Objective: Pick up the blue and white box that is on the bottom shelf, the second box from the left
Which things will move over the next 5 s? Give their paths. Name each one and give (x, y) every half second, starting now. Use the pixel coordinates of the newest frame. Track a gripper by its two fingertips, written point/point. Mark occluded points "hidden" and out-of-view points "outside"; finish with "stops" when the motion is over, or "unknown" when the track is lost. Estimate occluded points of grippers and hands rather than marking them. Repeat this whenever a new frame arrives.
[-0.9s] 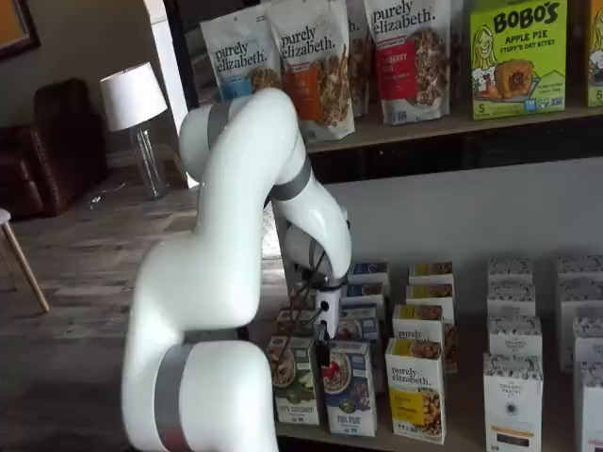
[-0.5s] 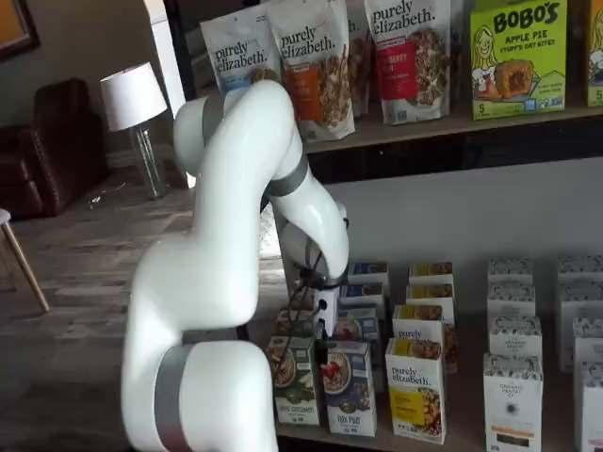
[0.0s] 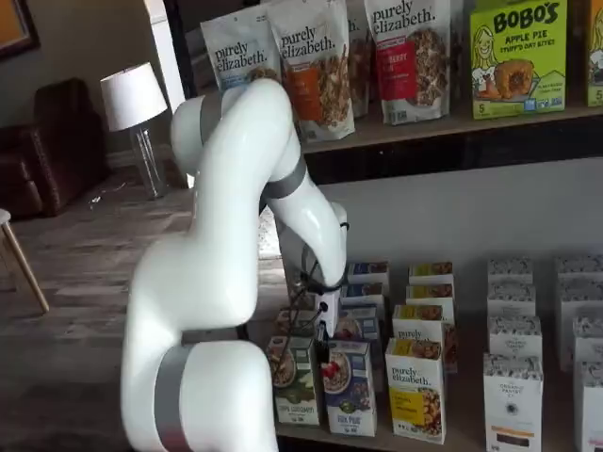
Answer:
gripper: (323, 358)/(330, 328) (325, 358)/(332, 328) (329, 357)/(336, 328) (333, 359)/(340, 329) (336, 358)/(343, 329) (341, 361)/(347, 333) (344, 367)/(350, 341) (343, 369)/(349, 342) (344, 367)/(348, 346) stops

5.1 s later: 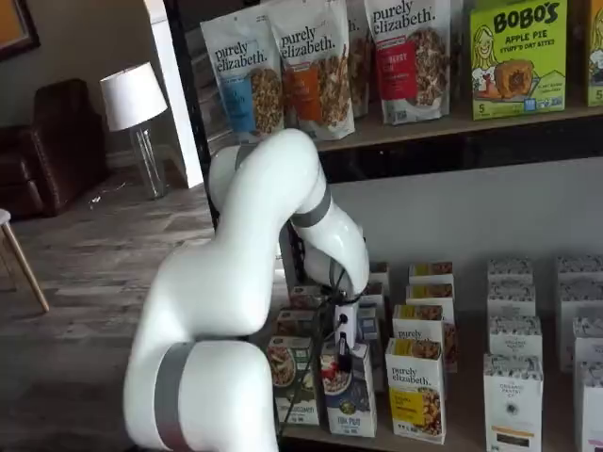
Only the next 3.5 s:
blue and white Flax Plus box: (349, 389) (345, 393) (337, 400) (324, 405) (314, 401) (310, 384) (301, 361) (292, 339)
gripper: (345, 365)/(348, 350) (343, 367)/(346, 353) (333, 374)/(336, 359) (318, 382)/(322, 365) (307, 379)/(312, 361) (302, 359)/(307, 341) (291, 332)/(297, 316) (281, 302)/(287, 286)

